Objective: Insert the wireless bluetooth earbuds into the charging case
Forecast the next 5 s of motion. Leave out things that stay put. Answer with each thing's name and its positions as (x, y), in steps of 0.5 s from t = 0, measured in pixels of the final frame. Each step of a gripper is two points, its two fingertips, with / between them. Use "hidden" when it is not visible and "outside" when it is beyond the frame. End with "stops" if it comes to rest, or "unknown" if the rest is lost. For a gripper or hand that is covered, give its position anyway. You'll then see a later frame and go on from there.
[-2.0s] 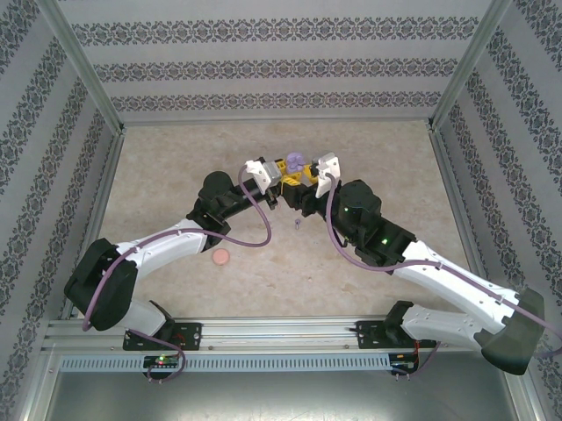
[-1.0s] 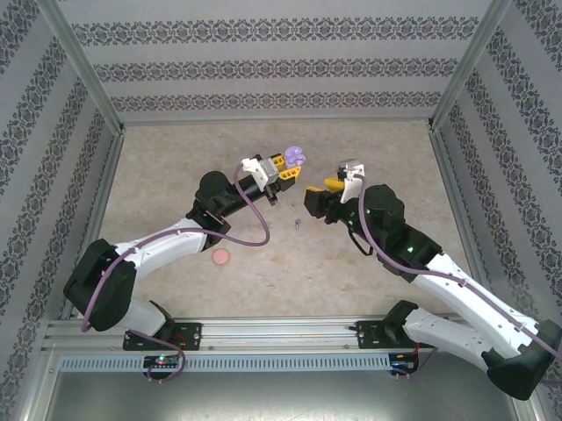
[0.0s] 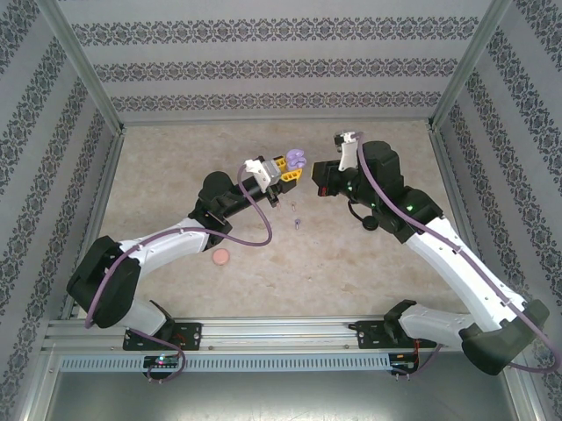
purple charging case: (296, 160) (298, 163) (297, 164) (282, 170) (269, 168) (257, 166) (251, 164) (249, 163) (250, 163) (252, 163) (260, 164)
robot's left gripper: (297, 163)/(301, 169) (300, 166)/(303, 172) (299, 167)/(302, 172) (283, 173)/(287, 178) (269, 171)/(273, 176) (257, 168)/(261, 172) (253, 166)/(258, 171) (252, 166)/(257, 170) (252, 166)/(257, 170) (253, 166)/(258, 171) (258, 166)/(262, 171)
robot's right gripper: (313, 167)/(313, 167) (296, 169)/(296, 169) (318, 164)/(319, 163) (323, 203)/(340, 205) (303, 218)/(321, 220) (293, 222)/(308, 224) (292, 219)/(304, 220) (293, 220)/(302, 221) (295, 221)/(301, 221) (300, 220)/(305, 220) (309, 187)/(314, 188)

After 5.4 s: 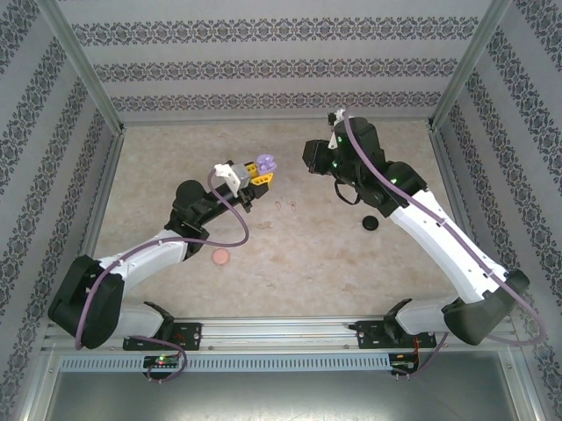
purple charging case: (266, 164) (278, 162) (282, 160) (283, 160) (283, 160) (283, 160) (282, 161) (282, 161) (281, 161) hidden (284, 163)
robot's left gripper: (268, 168)/(272, 173) (283, 164)/(287, 170) stops
robot's right gripper: (308, 149)/(313, 150) (297, 148)/(303, 149) (287, 150)/(293, 150) (289, 153)/(295, 153) (290, 150)/(295, 150) (288, 147)/(293, 148) (287, 151)/(292, 151) (287, 153)/(291, 153) (284, 155)/(288, 155) (277, 154)/(291, 154) (289, 138)/(306, 141)

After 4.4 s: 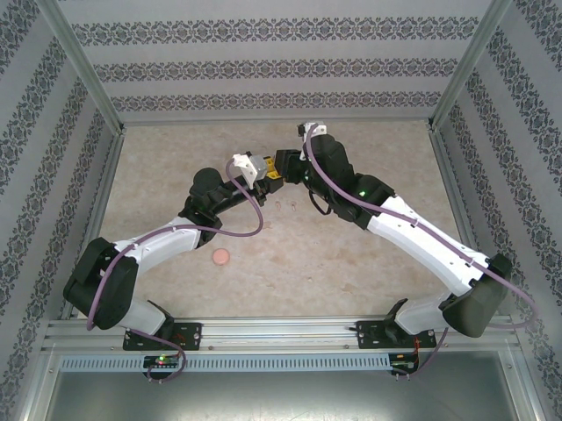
purple charging case: hidden (283, 161) (291, 168) (302, 177) (329, 194) (350, 211) hidden hidden hidden hidden (343, 217)
robot's left gripper: (285, 164)/(289, 169) (287, 164)/(290, 169) (293, 172)/(296, 178) (297, 171)/(300, 176) (339, 205)/(342, 208) (349, 219)/(353, 219) (341, 222)/(357, 220) (325, 222)/(345, 222) (284, 192)/(310, 194) (183, 177)/(213, 165) (140, 177)/(162, 154)
robot's right gripper: (279, 155)/(290, 155) (280, 142)/(299, 144) (289, 135)/(291, 136) (306, 161)/(309, 162) (358, 182)/(372, 190) (364, 189)/(379, 198) (363, 187)/(378, 197) (363, 183)/(379, 193) (343, 191)/(360, 199) (269, 233)/(291, 233) (216, 245)/(239, 242)

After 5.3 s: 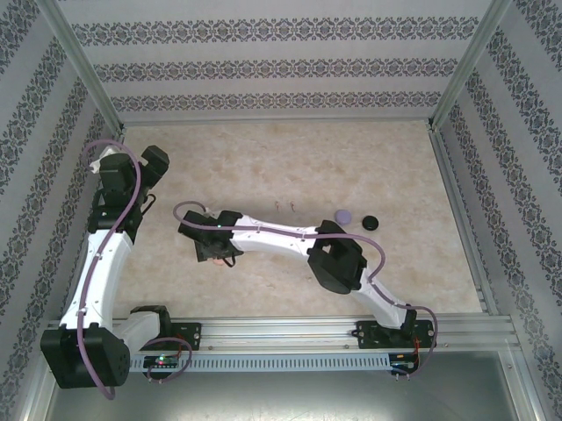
pink charging case: (220, 256) (220, 256) hidden hidden hidden (292, 185) (291, 185) (289, 186) (286, 187) (286, 185) (283, 179)
robot's left gripper: (136, 178)/(157, 154) (138, 181)/(158, 157) (140, 184)/(160, 160) (149, 186)/(167, 163) (204, 193)/(222, 180) (254, 197)/(269, 195) (272, 194)/(282, 194) (279, 190)/(285, 190) (282, 188)/(284, 188) (283, 190)/(285, 190) (281, 181)/(283, 182)
robot's right gripper: (208, 251)/(232, 247) (214, 253)/(235, 250) (214, 256)/(229, 254) (230, 255)/(244, 254) (281, 201)/(294, 206) (295, 180)/(304, 190) (285, 179)/(292, 190) (282, 180)/(289, 191) (281, 179)/(289, 190) (295, 168)/(309, 184) (302, 189)/(318, 192)

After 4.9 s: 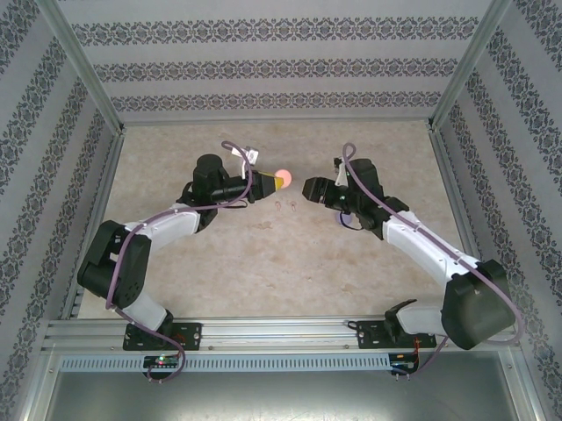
robot's right gripper: (305, 187)/(321, 192) (292, 184)/(304, 184) (293, 180)/(303, 181) (304, 182)/(313, 184) (292, 180)/(299, 181) (290, 180)/(295, 181) (287, 179)/(289, 180) (287, 182)/(289, 182) (288, 180)/(290, 181) (288, 179)/(290, 179) (291, 177)/(291, 177)

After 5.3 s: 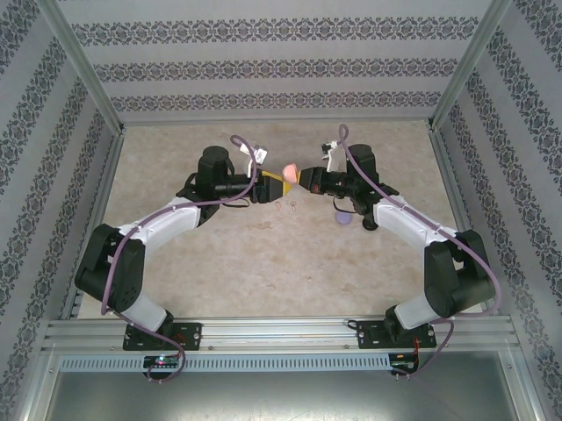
pink charging case: (291, 174) (292, 183) (286, 195) (286, 193) (285, 192) (281, 187) (262, 173) (243, 158) (229, 149) (219, 145) (219, 144)
robot's left gripper: (283, 181)/(291, 187) (276, 169)/(284, 180) (281, 188)/(285, 195) (282, 193)/(285, 198) (283, 194)/(285, 197) (285, 194)/(286, 196) (264, 181)/(266, 183) (244, 158)/(247, 160) (230, 155)/(234, 156) (223, 149)/(226, 150) (222, 148)/(226, 149)
robot's right gripper: (296, 177)/(296, 177) (302, 184)/(302, 184) (294, 193)/(294, 193) (292, 192)/(293, 192) (291, 189)/(291, 189) (291, 189)/(294, 187) (311, 178)/(329, 174) (299, 190)/(328, 187) (275, 198)/(292, 198) (271, 201)/(284, 199) (272, 203)/(283, 202)

